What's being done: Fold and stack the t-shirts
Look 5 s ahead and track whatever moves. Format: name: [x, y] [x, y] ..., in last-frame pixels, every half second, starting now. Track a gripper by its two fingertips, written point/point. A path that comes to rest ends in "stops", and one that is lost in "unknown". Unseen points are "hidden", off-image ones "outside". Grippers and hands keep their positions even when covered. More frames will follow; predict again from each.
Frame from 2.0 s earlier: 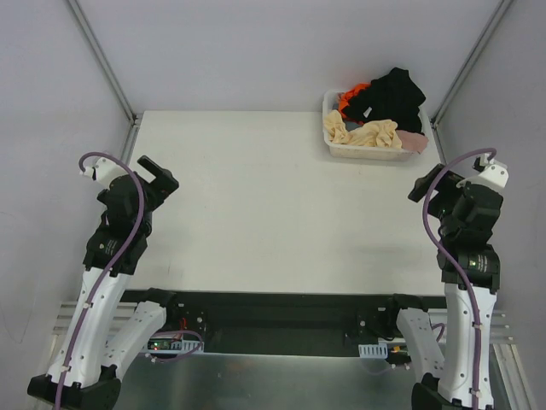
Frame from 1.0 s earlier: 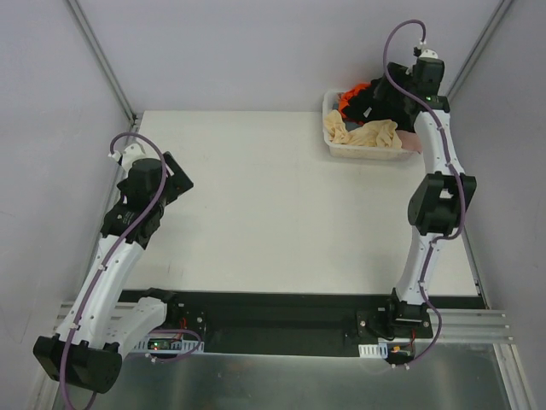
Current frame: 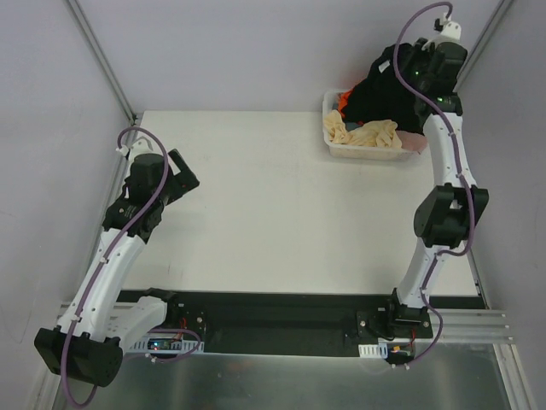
black t-shirt: [389, 91] [352, 84] [260, 146] [283, 222] [286, 223] [286, 223] [286, 223] [285, 224] [283, 225] [279, 225] [271, 214]
robot's left gripper: [166, 190]/[193, 175] [165, 190]/[193, 175] [152, 199]/[177, 180] [159, 209]/[183, 189] [185, 213]/[209, 196] [207, 217]/[226, 205] [226, 200]/[226, 200] [224, 203]/[224, 203] [221, 204]/[221, 204] [212, 190]/[212, 190] [199, 176]/[199, 176]
robot's right gripper: [397, 56]/[397, 56] [355, 27]/[355, 26] [276, 67]/[276, 66] [342, 198]/[365, 196] [347, 196]/[377, 194] [330, 204]/[358, 199] [270, 207]/[295, 195] [252, 213]/[267, 204] [266, 202]/[267, 202] [291, 180]/[291, 180] [342, 172]/[342, 172]

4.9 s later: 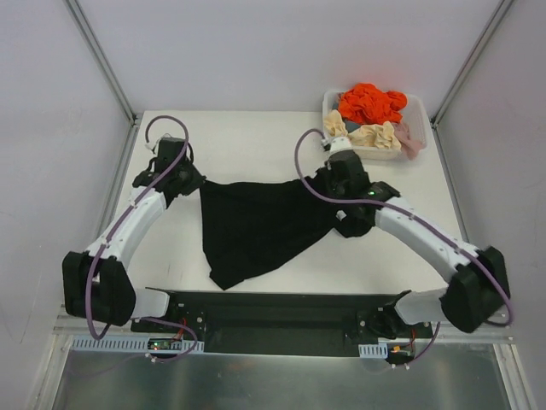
black t-shirt: [270, 222] [278, 174] [294, 229] [295, 215] [298, 205] [299, 203] [299, 203] [299, 203] [312, 210] [285, 191] [253, 232]
robot's left gripper: [202, 181]/[202, 181] [140, 134]/[140, 134] [95, 130]/[95, 130] [167, 139]/[171, 136] [192, 188]/[216, 173] [238, 232]/[255, 225] [250, 238]/[256, 236] [251, 230]/[251, 230] [230, 169]/[230, 169] [132, 115]/[132, 115] [23, 144]/[23, 144]
robot's right gripper: [330, 183]/[330, 183] [436, 121]/[436, 121] [487, 123]/[487, 123] [378, 139]/[378, 139] [361, 171]/[361, 171] [365, 185]/[365, 185] [367, 188]/[367, 188] [367, 190]/[367, 190] [376, 168]/[376, 168] [424, 120]/[424, 120] outside

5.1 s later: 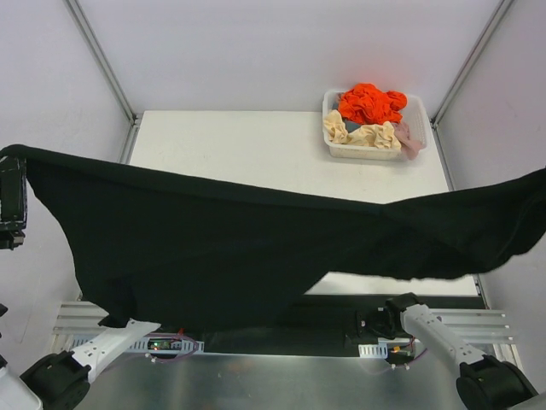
black t-shirt: [247, 240] [270, 241] [273, 241] [267, 240] [267, 240] [267, 240] [264, 240] stops
robot's left gripper: [26, 140]/[26, 140] [164, 96]/[164, 96] [176, 139]/[204, 132] [176, 174]/[204, 164] [186, 200]/[212, 189] [183, 214]/[208, 203] [172, 225]/[195, 210] [168, 232]/[190, 214] [168, 223]/[190, 205] [175, 218]/[196, 199] [187, 219]/[208, 201]
robot's right gripper: outside [402, 65]/[402, 65] [340, 137]/[368, 128] [336, 182]/[366, 181] [324, 222]/[350, 222] [319, 193]/[346, 192] [306, 176]/[331, 175] [292, 132]/[316, 130] [296, 147]/[321, 141] [311, 234]/[337, 233] [331, 217]/[357, 221]

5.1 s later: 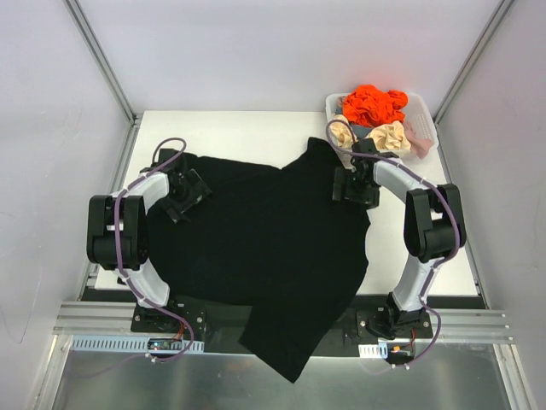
black t-shirt: [262, 239] [262, 239] [262, 239] [271, 229] [273, 218] stops
robot's left gripper: [191, 218]/[211, 201] [193, 214]/[213, 196] [192, 217]/[213, 199] [196, 218]/[216, 200] [199, 211]/[218, 193] [159, 237]/[177, 211] [155, 278]/[164, 252] [158, 275]/[163, 258] [161, 262]/[161, 262] [162, 261]/[162, 261] [160, 258]/[160, 258]
robot's right gripper: [335, 204]/[360, 209] [338, 202]/[364, 206] [313, 248]/[340, 247] [326, 221]/[352, 224] [333, 198]/[358, 200] [321, 193]/[347, 191] [320, 200]/[345, 198] [322, 202]/[347, 201] [320, 203]/[346, 200] [297, 277]/[314, 256] [313, 329]/[324, 312]

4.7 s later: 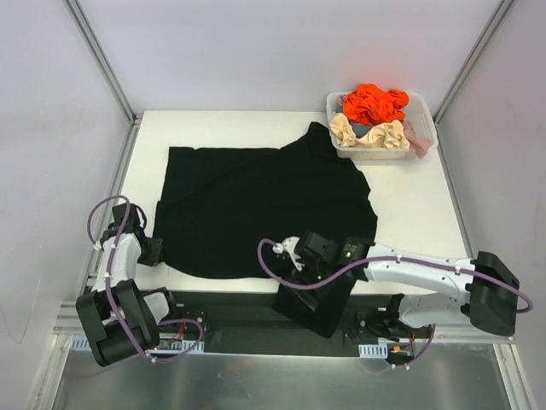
black t-shirt: [270, 220] [270, 220] [270, 220] [270, 223] [270, 226] [269, 218] [271, 207] [273, 199] stops
robot's left gripper: [161, 259]/[161, 259] [160, 258]/[160, 258] [161, 258]/[161, 258] [161, 262]/[161, 262] [162, 273]/[162, 273] [164, 263]/[164, 263] [167, 237]/[167, 237] [165, 225]/[165, 225] [163, 218]/[163, 217] [152, 216]/[163, 190] [161, 231]/[176, 206]
robot's right gripper: [302, 306]/[317, 284] [312, 328]/[324, 313] [316, 324]/[324, 314] [324, 319]/[324, 319] [327, 314]/[327, 314] [335, 266]/[335, 266] [339, 218]/[339, 218] [336, 194]/[336, 194] [336, 192]/[336, 192] [323, 187]/[349, 180] [307, 211]/[331, 207]

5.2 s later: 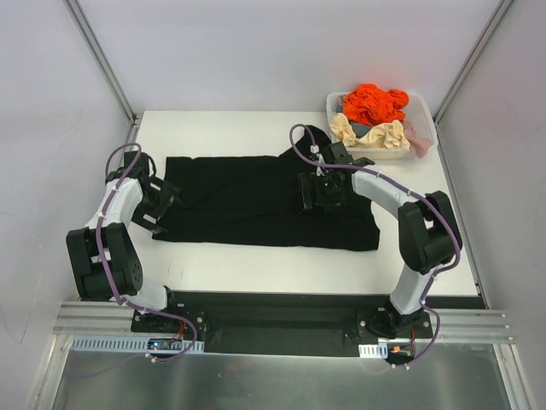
black t-shirt: [274, 197] [274, 197] [274, 197] [274, 197] [274, 197] [274, 197] [274, 198] [272, 197] [266, 188] [257, 185] [256, 188]
robot's left gripper: [166, 229]/[181, 204] [166, 229]/[181, 204] [165, 228]/[181, 204] [165, 227]/[180, 202] [154, 248]/[166, 221] [157, 254]/[165, 231] [160, 245]/[162, 239] [162, 233]/[162, 233] [144, 188]/[144, 188] [107, 143]/[107, 143] [97, 97]/[97, 97]
robot's right gripper: [300, 211]/[324, 209] [299, 206]/[315, 207] [298, 189]/[303, 189] [291, 176]/[315, 173] [333, 219]/[361, 221] [361, 232]/[386, 245] [359, 235]/[381, 253] [363, 237]/[369, 241] [379, 193]/[379, 193] [421, 162]/[421, 162] [391, 103]/[391, 103]

